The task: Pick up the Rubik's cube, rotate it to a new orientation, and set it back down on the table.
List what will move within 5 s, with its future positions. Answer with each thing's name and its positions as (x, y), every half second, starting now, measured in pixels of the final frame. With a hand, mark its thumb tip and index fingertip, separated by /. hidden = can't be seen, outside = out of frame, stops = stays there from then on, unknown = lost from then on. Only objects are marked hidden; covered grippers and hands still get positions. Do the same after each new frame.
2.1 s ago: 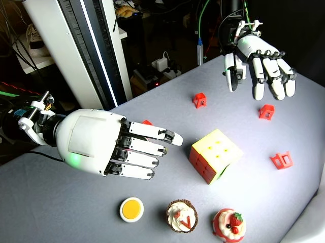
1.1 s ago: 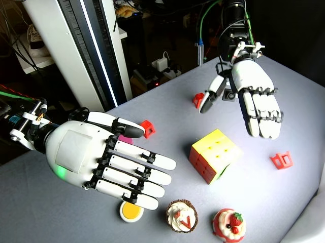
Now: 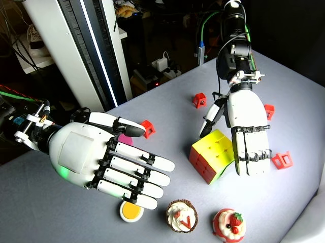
Rubik's cube: (215, 156) (215, 156) (215, 156) (214, 157) (214, 154) (215, 146) (216, 135) (216, 127) (217, 124) (219, 123) (220, 123)
left robot hand: (145, 132)/(174, 167) (145, 133)/(174, 167) (145, 134)/(174, 167) (144, 134)/(174, 167) (144, 133)/(173, 166) (145, 133)/(177, 162) (155, 129)/(193, 156) (173, 126)/(216, 149) (182, 126)/(226, 143) (184, 121)/(227, 134) (183, 119)/(227, 130)
right robot hand: (201, 137)/(242, 175) (203, 140)/(242, 177) (200, 142)/(240, 178) (199, 143)/(233, 176) (199, 141)/(231, 173) (200, 132)/(232, 162) (202, 117)/(231, 144) (205, 108)/(226, 129) (206, 105)/(228, 126) (208, 103)/(230, 123) (209, 102)/(230, 123)

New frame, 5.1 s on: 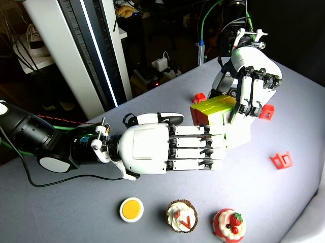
Rubik's cube: (220, 123) (223, 123) (225, 123) (226, 123) (225, 123) (225, 123) (225, 130) (225, 139) (226, 147) stops
left robot hand: (183, 118)/(227, 130) (181, 111)/(219, 120) (179, 103)/(212, 111) (176, 97)/(206, 104) (169, 91)/(203, 99) (163, 86)/(200, 94) (160, 80)/(199, 91) (158, 77)/(200, 88) (157, 77)/(203, 84) (154, 80)/(202, 85) (141, 66)/(185, 66)
right robot hand: (209, 102)/(231, 123) (211, 103)/(230, 123) (212, 103)/(229, 123) (211, 105)/(229, 124) (208, 108)/(232, 127) (204, 110)/(236, 130) (205, 118)/(238, 138) (208, 121)/(247, 141) (212, 116)/(268, 138) (216, 76)/(279, 87) (222, 54)/(296, 50)

